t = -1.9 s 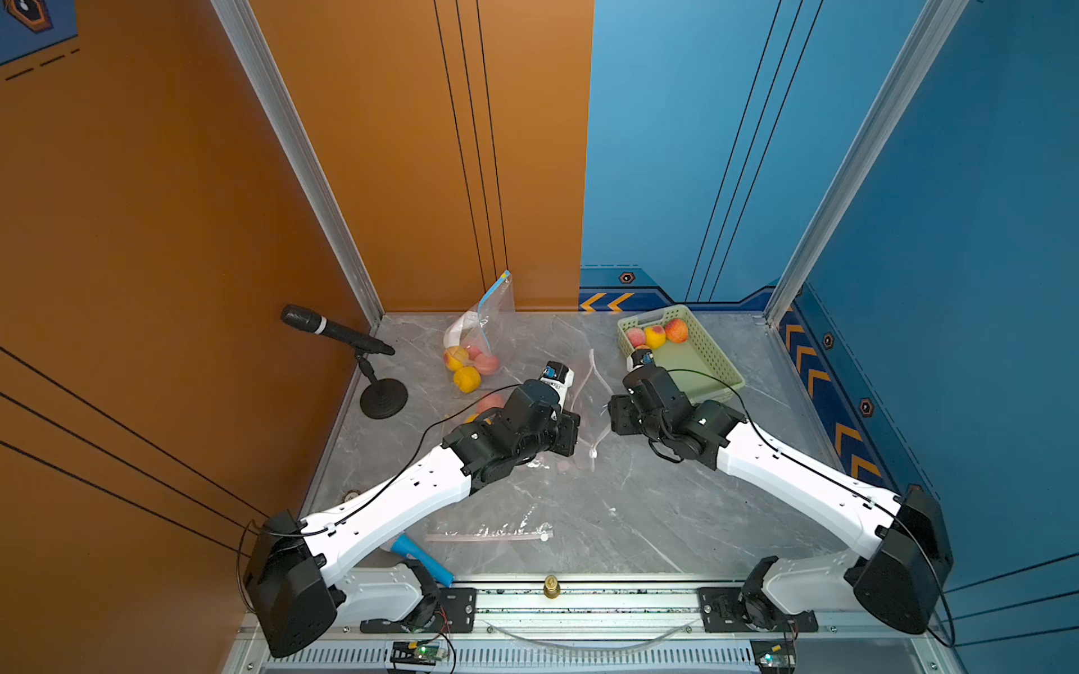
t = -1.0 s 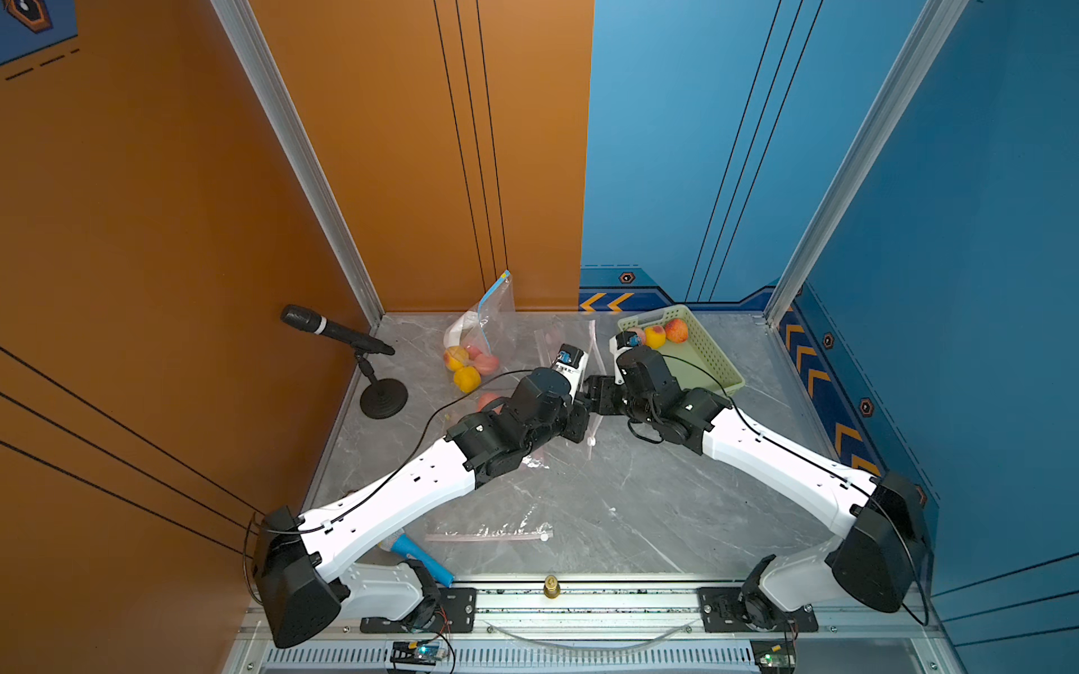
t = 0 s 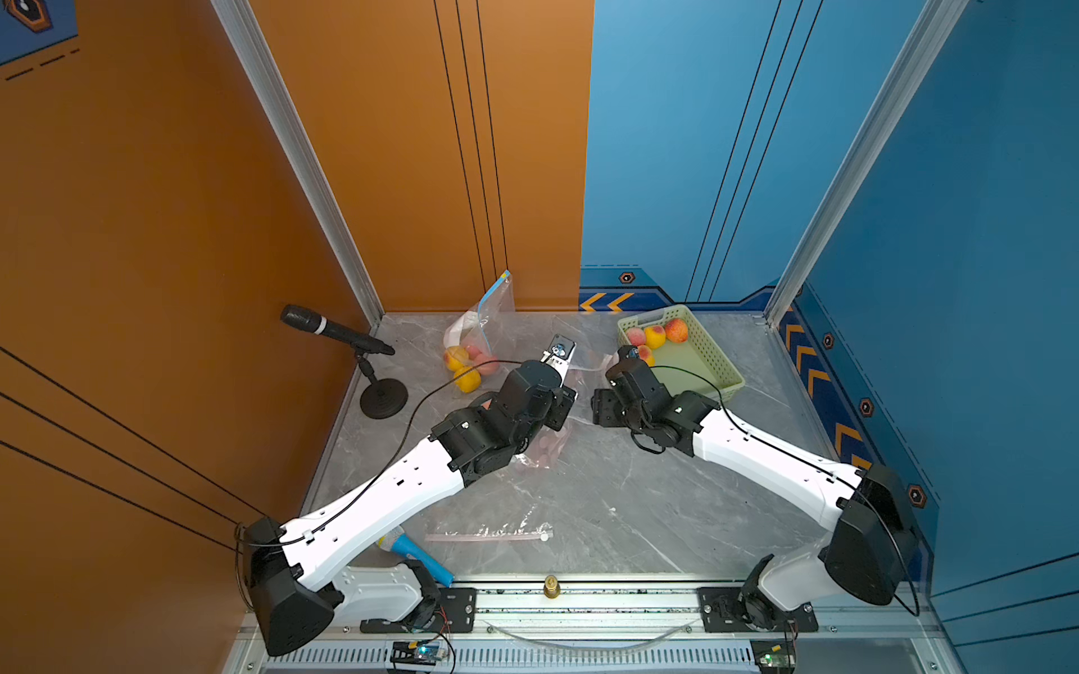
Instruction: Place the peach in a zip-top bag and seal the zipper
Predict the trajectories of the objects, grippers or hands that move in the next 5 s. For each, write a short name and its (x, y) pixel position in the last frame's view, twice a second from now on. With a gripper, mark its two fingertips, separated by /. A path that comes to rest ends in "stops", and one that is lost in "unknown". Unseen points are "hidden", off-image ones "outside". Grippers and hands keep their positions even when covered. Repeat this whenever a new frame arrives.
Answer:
clear zip-top bag with pink zipper: (560, 404) (563, 408) (570, 404) (574, 398) (572, 381) (582, 374) stops
green plastic basket: (679, 354) (679, 354) (679, 354) (679, 355) (676, 361) (678, 361) (676, 362) (676, 362) (672, 367) stops
yellow peach with red blush: (644, 354) (644, 354) (644, 354) (644, 354) (642, 357) (644, 357) (646, 359) (651, 367) (652, 388) (656, 389) (636, 367)
robot's left gripper: (558, 377)/(559, 377) (574, 396)/(574, 396) (564, 390)/(565, 390) (563, 387)/(563, 387) (564, 374)/(565, 374) (575, 372)/(576, 372) (577, 370)/(578, 370) (580, 370)/(581, 370) stops
robot's right gripper: (593, 401)/(623, 402) (581, 392)/(614, 397) (598, 413)/(630, 419) (599, 404)/(632, 404) (665, 343)/(692, 355) (647, 349)/(670, 362) (633, 348)/(653, 360) (638, 355)/(655, 363) (643, 384)/(666, 393) (643, 394)/(662, 400) (633, 355)/(652, 360)

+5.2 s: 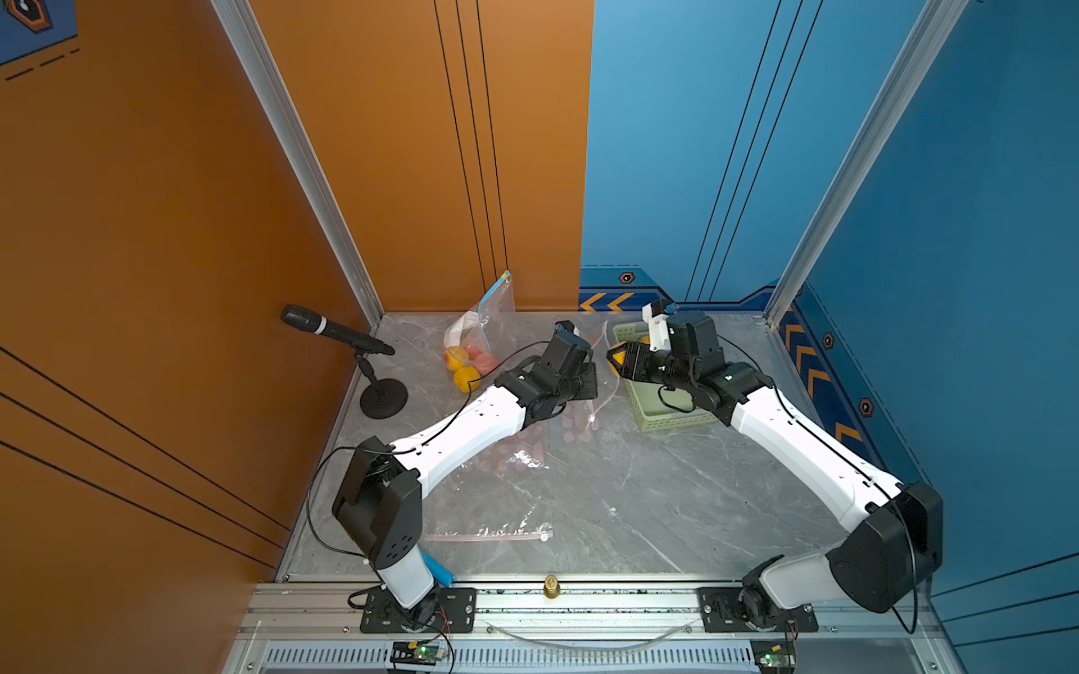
clear zip-top bag with pink zipper: (587, 374) (593, 376) (597, 376) (602, 382) (600, 382) (615, 375) (607, 369) (588, 366) stops
yellow peach with red blush: (620, 357) (610, 371) hidden (609, 374) (605, 376) (631, 379) (612, 387) (574, 396) (579, 398) stops
robot's left gripper: (587, 377)/(588, 377) (597, 371)/(598, 371) (605, 369)/(606, 369) (605, 370)/(606, 370) (602, 372)/(602, 372) (589, 372)/(590, 372) (580, 358)/(581, 358) (565, 360)/(566, 360) (575, 362)/(575, 362) stops
robot's right gripper: (610, 355)/(629, 358) (601, 368)/(622, 370) (604, 370)/(638, 371) (630, 357)/(661, 357) (628, 376)/(645, 378) (626, 351)/(627, 351) (633, 361)/(633, 361) (614, 356)/(635, 357) (651, 322)/(674, 330) (636, 346)/(661, 359) (622, 337)/(645, 352)

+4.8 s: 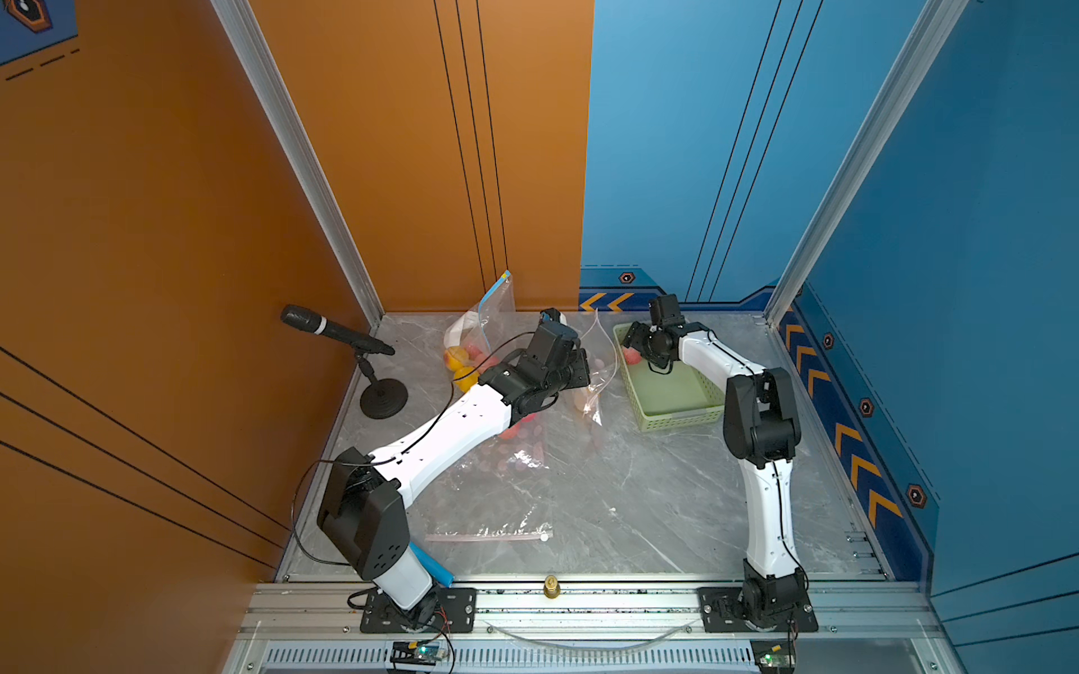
clear zip-top bag with pink zipper: (587, 366) (587, 366) (587, 366) (587, 366) (587, 366) (588, 367) (588, 367) (589, 372) (594, 372) (601, 367) (612, 358)
pink peach: (632, 354) (632, 357) (639, 359) (644, 361) hidden hidden (599, 361) (605, 373) (610, 376) (613, 368) (617, 366)
robot's left gripper: (580, 363)/(580, 363) (581, 365)/(582, 365) (581, 364)/(582, 364) (583, 365)/(583, 365) (584, 369)/(585, 368) (588, 369)/(589, 368) (588, 364)/(589, 364) (592, 363)/(593, 362) (595, 359)/(596, 358) (600, 349)/(601, 349) (593, 359)/(593, 358)
robot's right gripper: (626, 340)/(649, 354) (624, 345)/(644, 358) (630, 359)/(651, 372) (639, 366)/(656, 374) (640, 334)/(660, 339) (603, 346)/(623, 346) (592, 361)/(612, 361) (592, 366)/(622, 364) (610, 346)/(641, 346) (627, 344)/(649, 345) (624, 341)/(625, 341)

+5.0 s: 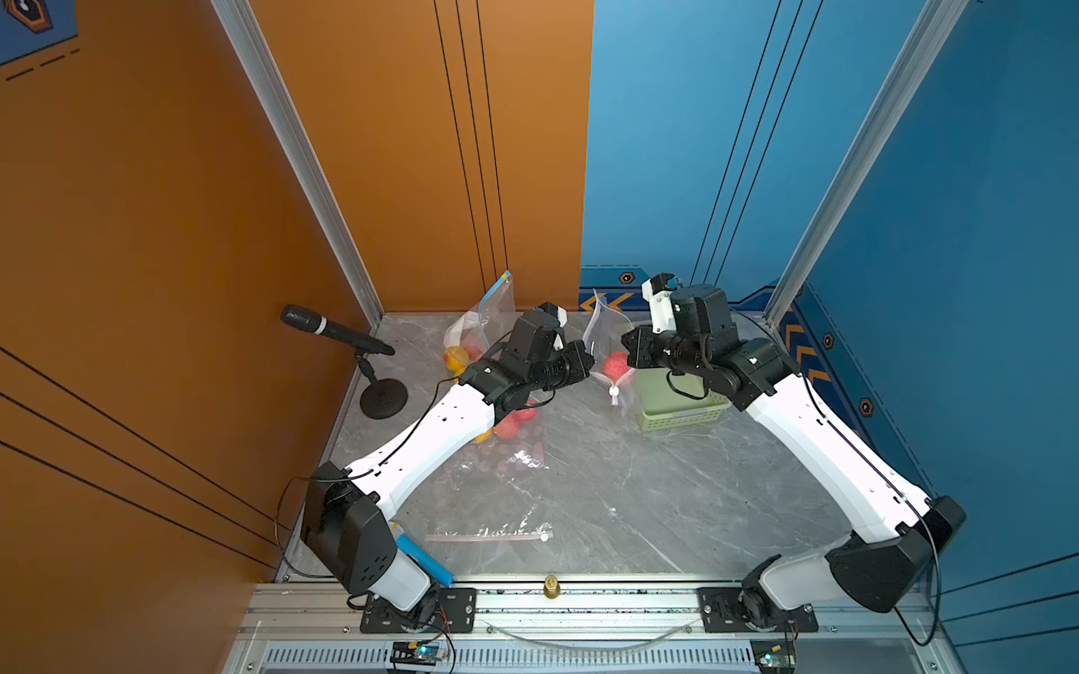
clear zip-top bag with pink zipper: (614, 357) (597, 361) (583, 364) stops
pink peach: (617, 366) (598, 371) (578, 378) (565, 390) stops
yellow peach: hidden hidden hidden (648, 347) (647, 348) (647, 349) (646, 348) (648, 348) hidden (615, 335) (593, 351)
robot's right gripper: (624, 339)/(624, 339) (636, 353)/(637, 353) (635, 331)/(662, 335) (652, 332)/(680, 337) (639, 339)/(666, 342) (637, 338)/(661, 340) (634, 343)/(659, 344) (637, 347)/(656, 347) (638, 320)/(660, 318) (610, 327)/(633, 321) (583, 354)/(605, 348)

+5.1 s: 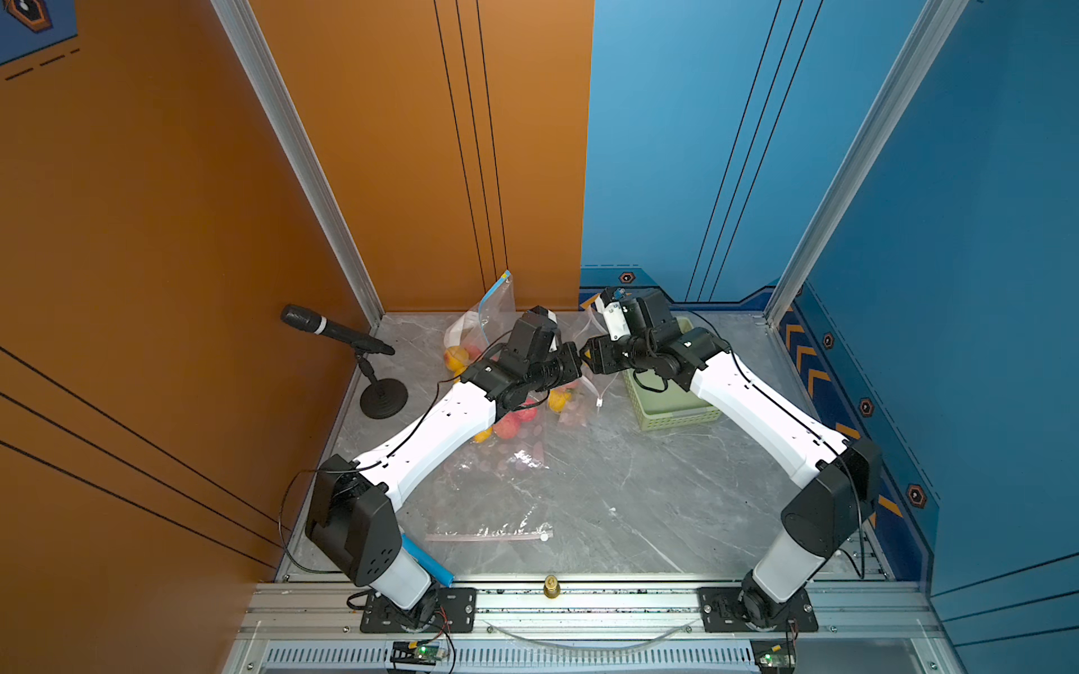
yellow peach: (590, 354) (597, 366) (577, 394) stops
orange peach: hidden hidden (674, 342) (674, 342) (673, 343) (670, 345) (667, 344) (665, 345) (664, 348) (643, 349) (615, 350)
robot's right gripper: (581, 354)/(605, 348) (575, 343)/(607, 336) (604, 321)/(637, 317) (669, 308)/(703, 314) (666, 331)/(695, 338) (662, 334)/(688, 342) (658, 335)/(685, 342) (657, 338)/(678, 343) (655, 345)/(676, 350) (651, 330)/(674, 334) (607, 336)/(630, 333)

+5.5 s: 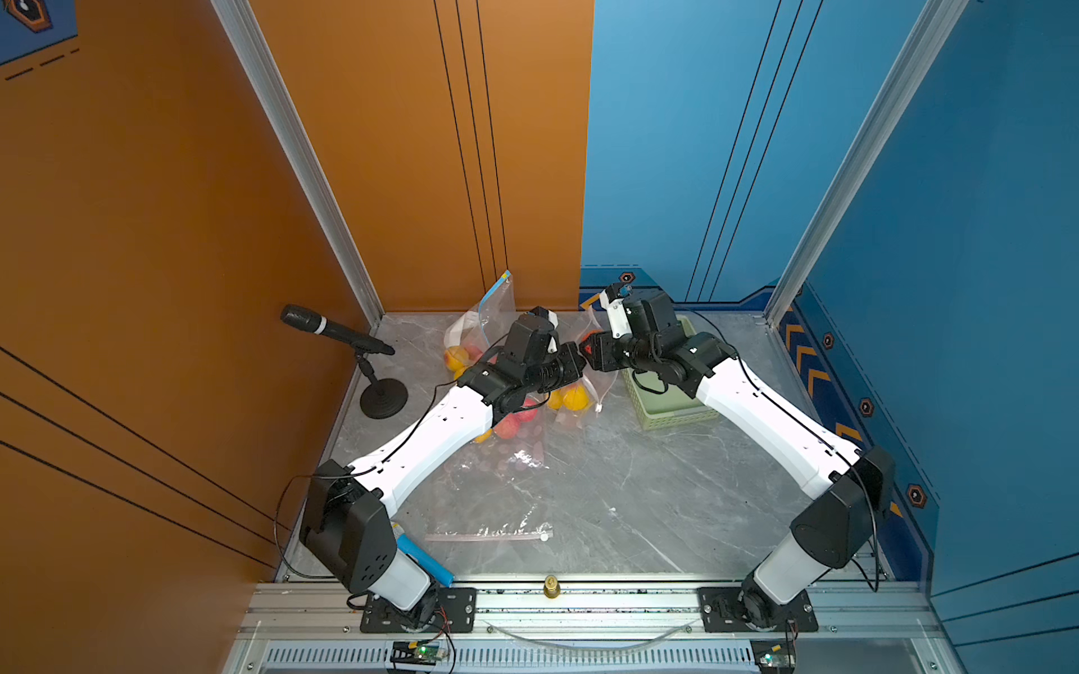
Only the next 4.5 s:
clear zip-top bag with pink zipper: (580, 369) (582, 372) (586, 374) (607, 390) (605, 406) (602, 407) (602, 406) (602, 406) (600, 407) (588, 423)
yellow peach with red blush: (556, 398) (558, 399) (561, 404) (594, 412) (583, 425) (576, 428) (575, 428) (575, 428) (574, 431) (568, 452)
pink peach: (565, 388) hidden (568, 393) (603, 398) (604, 413) (597, 414) (596, 414) (597, 415) (595, 420) (592, 453)
yellow peach: (575, 398) (577, 401) (582, 404) (602, 415) (596, 430) (592, 433) (593, 432) (595, 431) (586, 432) (577, 438)
orange peach: (588, 350) (590, 372) (579, 385) (608, 381) (611, 394) (601, 394) (598, 393) (599, 393) (604, 400) (609, 428)
robot's left gripper: (585, 362)/(585, 362) (586, 362)/(587, 361) (589, 359)/(590, 359) (604, 367)/(605, 367) (608, 385)/(609, 385) (583, 378)/(605, 387) (548, 422)/(583, 456) (589, 437)/(611, 465) (586, 424)/(586, 424) (569, 398)/(570, 398)
robot's right gripper: (582, 347)/(605, 343) (579, 342)/(609, 337) (594, 336)/(626, 330) (642, 337)/(671, 332) (634, 383)/(658, 379) (637, 375)/(638, 375) (636, 371)/(637, 371) (636, 371)/(637, 371) (641, 375)/(642, 375) (637, 386)/(655, 381)

